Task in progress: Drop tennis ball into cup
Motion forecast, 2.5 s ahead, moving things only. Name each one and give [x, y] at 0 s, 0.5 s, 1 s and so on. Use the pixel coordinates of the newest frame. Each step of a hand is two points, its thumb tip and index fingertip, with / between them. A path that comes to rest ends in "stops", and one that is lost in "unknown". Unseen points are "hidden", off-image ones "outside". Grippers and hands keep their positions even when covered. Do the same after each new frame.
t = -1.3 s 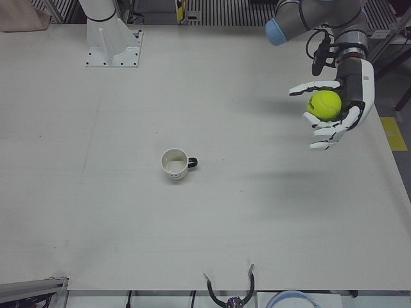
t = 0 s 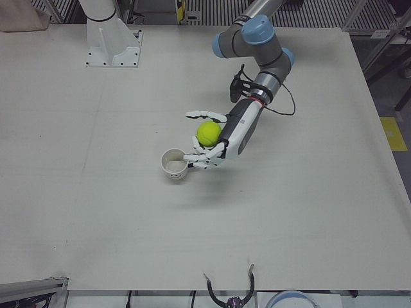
yellow tennis ball: [209, 134] [190, 141] [171, 147] [173, 155] [176, 163] [177, 166]
white five-fingered robot hand: [186, 115]/[184, 157] [169, 123]/[168, 169] [152, 131]/[152, 182] [168, 134]/[170, 187] [183, 137]/[188, 192] [237, 126]/[261, 185]

